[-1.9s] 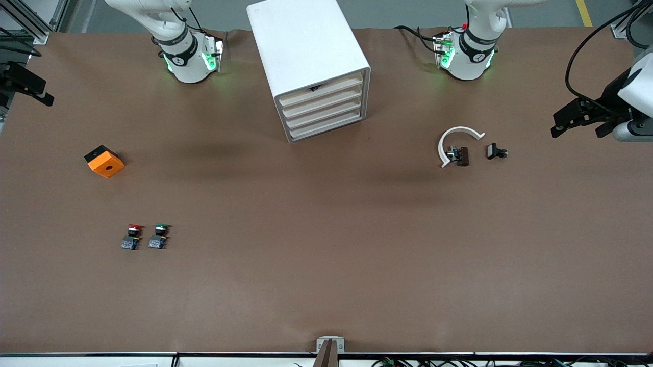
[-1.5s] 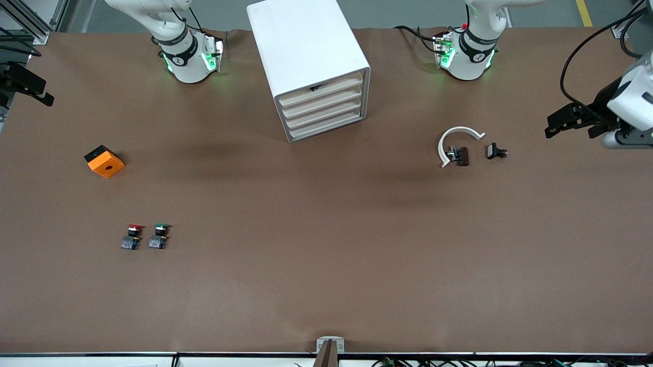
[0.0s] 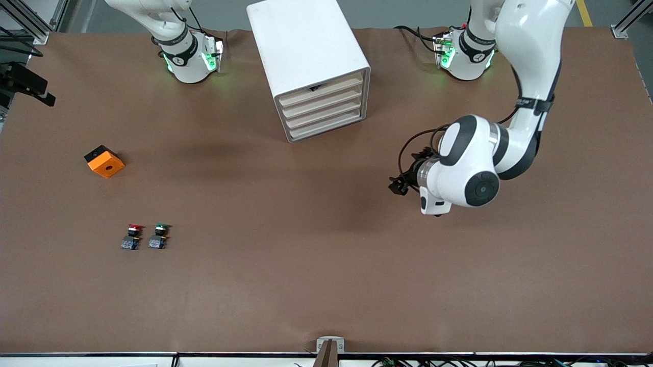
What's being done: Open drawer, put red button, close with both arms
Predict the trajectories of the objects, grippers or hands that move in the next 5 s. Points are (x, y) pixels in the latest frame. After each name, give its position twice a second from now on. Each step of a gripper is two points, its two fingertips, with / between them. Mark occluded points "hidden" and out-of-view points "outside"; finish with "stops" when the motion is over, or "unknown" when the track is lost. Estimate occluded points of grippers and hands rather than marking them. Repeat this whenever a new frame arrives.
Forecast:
white drawer: (316, 80) (316, 80) (316, 80) (316, 80) (316, 80) (316, 80) (324, 98) (329, 112) (332, 120) stops
robot's left gripper: (391, 178)/(411, 156) (370, 174)/(379, 147) (354, 135)/(360, 113) (346, 108)/(350, 90) (345, 94)/(347, 86) (346, 90)/(347, 88) (355, 108)/(356, 106) (365, 126)/(365, 124) (369, 137)/(371, 127) (370, 159)/(380, 137) (384, 185)/(399, 161)
robot's right gripper: (10, 102)/(53, 102) (10, 104)/(53, 104) (33, 141)/(69, 144) (33, 174)/(67, 177) (60, 211)/(91, 214) (77, 227)/(107, 230) (93, 235)/(121, 237) (106, 241)/(133, 244) (110, 242)/(136, 245) (113, 240)/(139, 243) (115, 240)/(138, 243)

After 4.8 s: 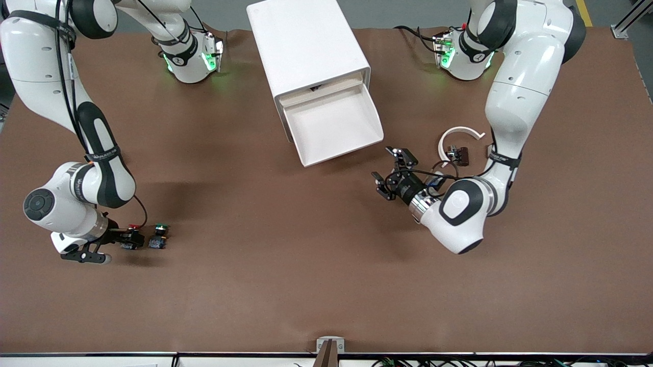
red push button: (132, 238) (132, 238) (132, 237) (146, 229) (181, 212) (227, 195) (264, 168) (304, 142) (327, 133) (332, 131) (329, 135)
robot's left gripper: (373, 171)/(386, 147) (402, 206)/(418, 182) (416, 231)/(435, 211) (423, 255)/(445, 239) (414, 255)/(439, 240) (413, 252)/(439, 238) (415, 251)/(441, 237) (415, 248)/(441, 234) (413, 245)/(440, 231) (405, 237)/(434, 226) (382, 221)/(411, 213)
robot's right gripper: (113, 240)/(139, 243) (122, 242)/(135, 243) (124, 242)/(136, 244) (136, 233)/(147, 236) (169, 215)/(181, 221) (218, 195)/(228, 203) (252, 169)/(262, 178) (294, 142)/(303, 152) (314, 130)/(323, 140) (318, 128)/(326, 137) (316, 120)/(333, 138)

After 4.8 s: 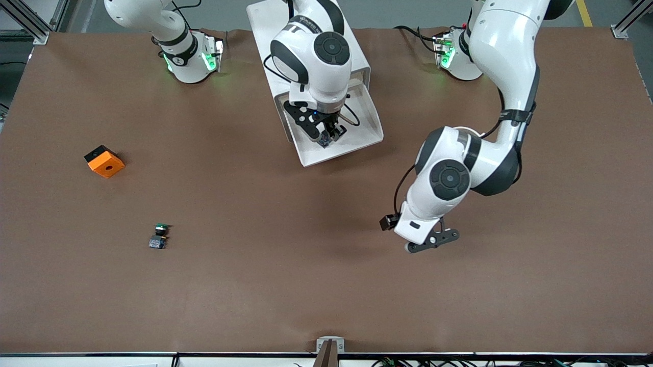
white drawer: (333, 121) (333, 121) (333, 121) (332, 121) (329, 113) (323, 98) (318, 84) (317, 81) stops
robot's left gripper: (388, 226)/(417, 217) (368, 210)/(397, 204) (348, 193)/(377, 190) (328, 175)/(357, 175) (321, 159)/(349, 160) (314, 139)/(341, 142) (308, 123)/(335, 128) (306, 117)/(332, 121) (306, 119)/(333, 123) (339, 167)/(369, 164) (432, 216)/(461, 205)
robot's right gripper: (317, 124)/(329, 138) (311, 123)/(333, 143) (222, 134)/(254, 152) (105, 155)/(144, 161) (41, 157)/(81, 158) (32, 155)/(73, 155) (16, 142)/(59, 143) outside/(39, 122) (7, 110)/(50, 111) (10, 104)/(52, 105) (5, 110)/(49, 111)

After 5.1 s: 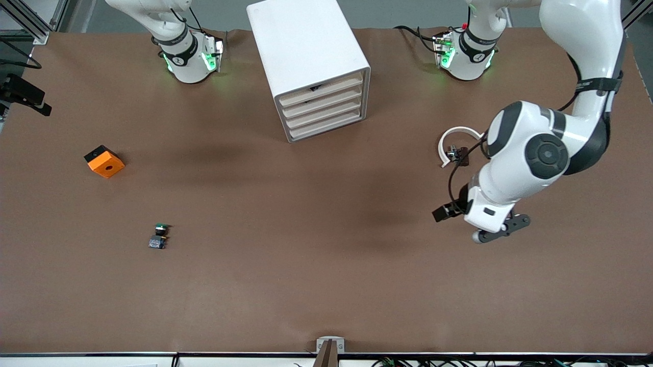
robot's left gripper: (437, 218)/(467, 207) (491, 201)/(524, 196) (523, 179)/(557, 179) (535, 166)/(568, 167) (521, 164)/(554, 167) (534, 156)/(570, 158) (560, 146)/(603, 146) (573, 146)/(616, 142) (563, 138)/(606, 135) (565, 141)/(608, 138) unknown

